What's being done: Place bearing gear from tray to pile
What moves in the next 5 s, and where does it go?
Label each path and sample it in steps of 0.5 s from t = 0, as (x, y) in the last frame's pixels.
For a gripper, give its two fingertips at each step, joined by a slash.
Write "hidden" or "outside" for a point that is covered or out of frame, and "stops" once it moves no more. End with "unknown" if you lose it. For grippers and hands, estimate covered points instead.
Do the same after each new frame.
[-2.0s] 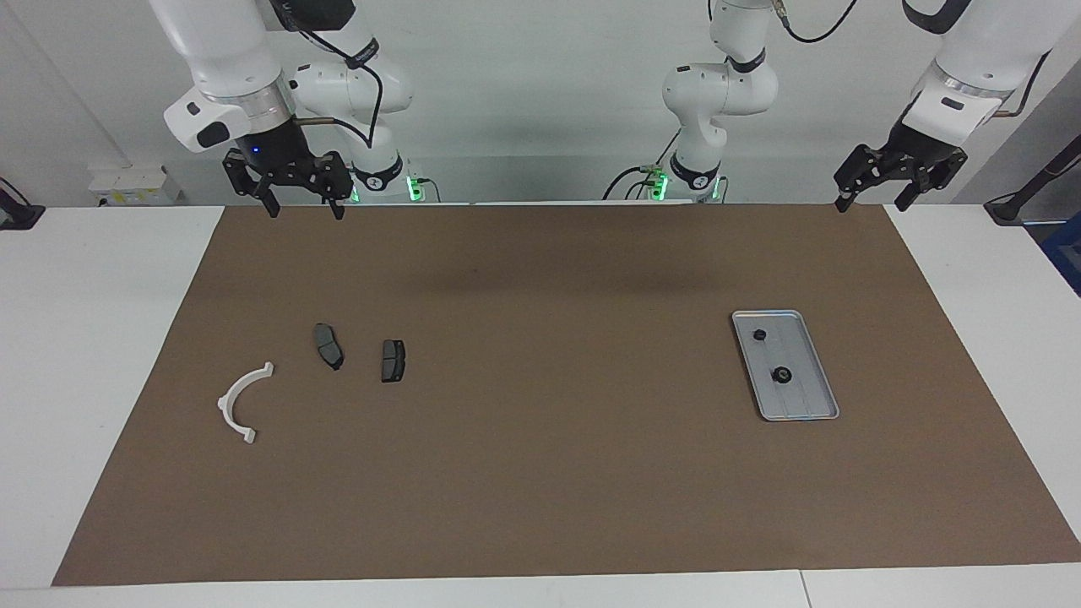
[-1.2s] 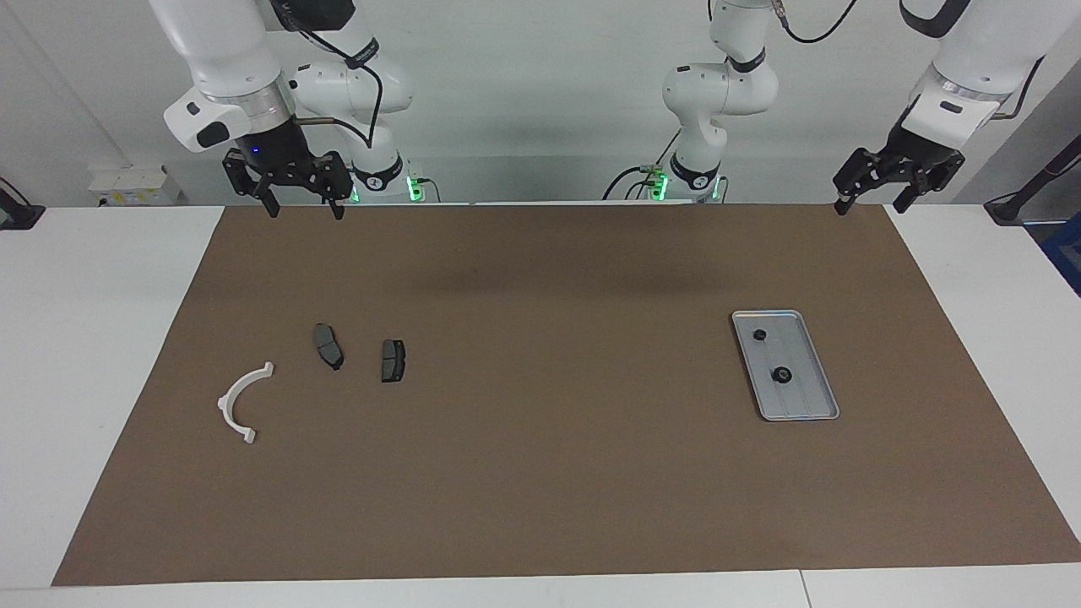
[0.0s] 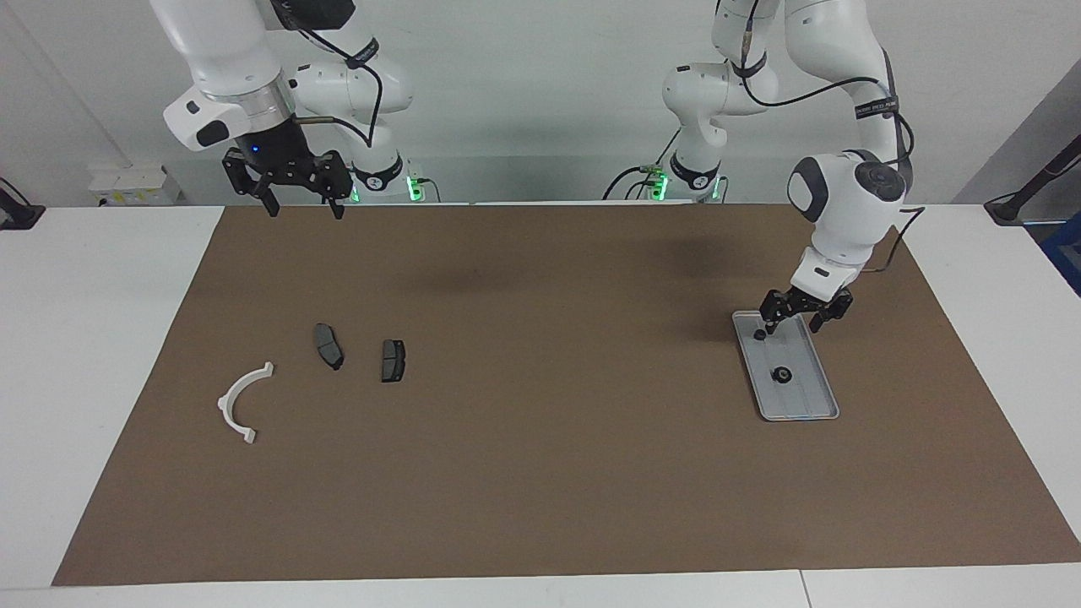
small black bearing gear: (760, 334) (760, 334) (760, 334) (760, 334) (760, 334) (771, 333) (620, 328) (583, 347) (581, 358) stops
robot's left gripper: (772, 332)/(812, 330) (758, 337)/(797, 335) (746, 335)/(784, 334) (752, 337)/(776, 336) (761, 338)/(771, 338) (757, 326)/(768, 324) (605, 325)/(616, 321) (577, 355)/(587, 352) (572, 363)/(593, 356) (621, 383)/(663, 369) (781, 385)/(827, 377)
robot's right gripper: (278, 212)/(338, 214) (278, 212)/(338, 214) (278, 212)/(338, 214) (277, 212)/(337, 215) (273, 213)/(332, 215) (282, 244)/(340, 246) (294, 290)/(348, 292) (292, 292)/(346, 295) (294, 292)/(348, 295) (309, 292)/(363, 294) (402, 303)/(452, 309)

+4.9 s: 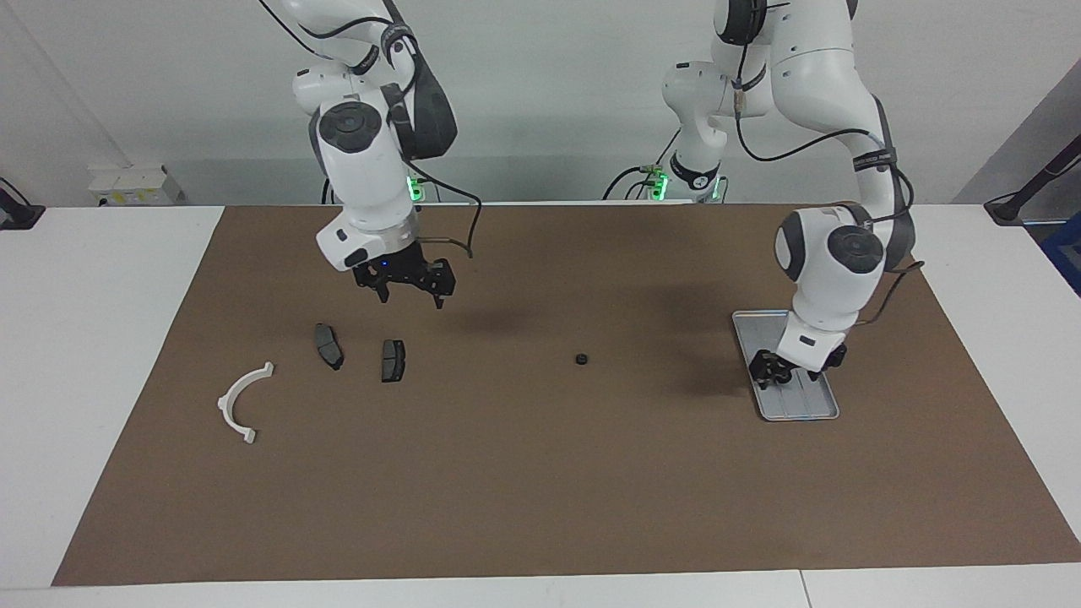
small black bearing gear: (581, 358) (581, 358) (581, 358) (581, 358) (581, 358) (581, 358) (581, 359) (581, 361) (425, 383) (333, 412) (328, 433)
larger black bearing gear: (782, 375) (782, 375) (782, 375) (782, 375) (782, 375) (782, 375) (783, 374) (804, 357) (721, 349) (600, 338) (566, 349)
robot's left gripper: (763, 387)/(809, 378) (780, 378)/(820, 372) (766, 370)/(806, 367) (764, 371)/(804, 369) (765, 375)/(805, 374) (769, 376)/(796, 376) (784, 374)/(800, 374) (807, 351)/(825, 351) (705, 353)/(723, 350) (563, 344)/(579, 339) (555, 358)/(570, 354)
robot's right gripper: (386, 299)/(436, 305) (478, 311)/(524, 322) (534, 331)/(575, 347) (549, 348)/(591, 365) (560, 349)/(597, 364) (565, 354)/(599, 367) (575, 361)/(589, 366) (553, 365)/(564, 369) (389, 388)/(403, 389) (312, 426)/(326, 424) (323, 442)/(336, 440)

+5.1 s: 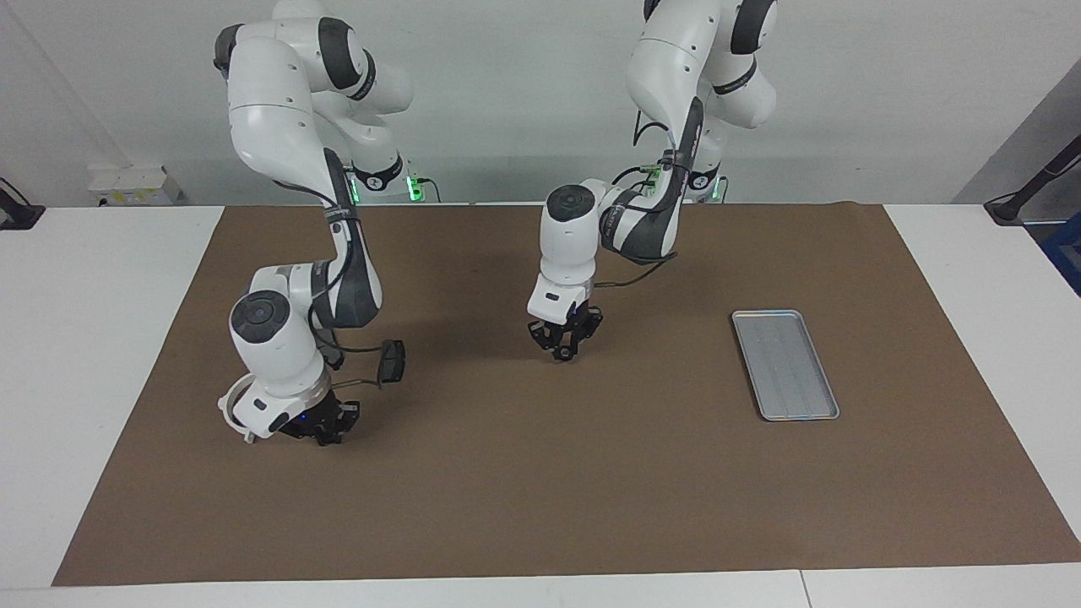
larger black bearing gear: (562, 353) (564, 356) (564, 356) (564, 356) (564, 356) (564, 356) (564, 356) (564, 356) (562, 356) (525, 365) (405, 396)
robot's left gripper: (555, 359)/(570, 354) (553, 362)/(574, 356) (594, 362)/(638, 347) (858, 302)/(909, 287) (874, 240)/(927, 232) (870, 237)/(925, 229) (857, 235)/(910, 228) (860, 220)/(913, 215) (855, 223)/(909, 218) stops
robot's right gripper: (323, 442)/(336, 440) (312, 442)/(350, 436) (320, 410)/(374, 402) (429, 351)/(480, 358) (523, 319)/(570, 332) (546, 338)/(588, 355) (541, 348)/(581, 367) (544, 348)/(579, 365) (555, 354)/(570, 361) (508, 366)/(525, 372) (387, 399)/(407, 400)

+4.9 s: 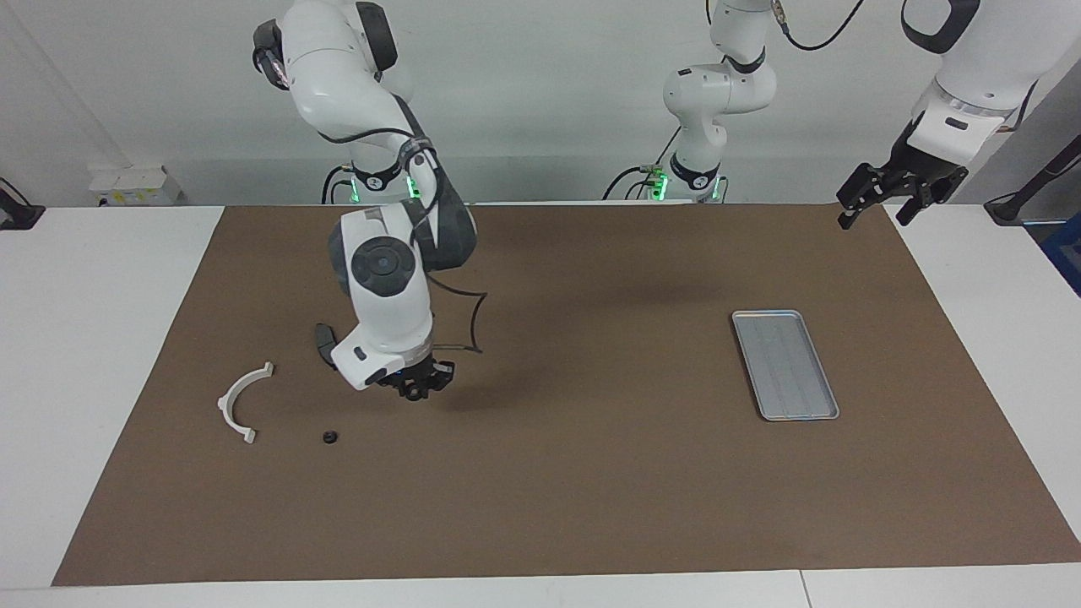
larger black bearing gear: (414, 392) (365, 416) (373, 418) stops
robot's right gripper: (404, 393)/(424, 394) (355, 421)/(374, 420) (366, 423)/(385, 422) (352, 420)/(397, 418) (344, 418)/(394, 416) (328, 396)/(381, 394) (302, 291)/(361, 292) (289, 210)/(350, 210) (283, 193)/(344, 194) (280, 189)/(341, 189) (277, 199)/(338, 199)

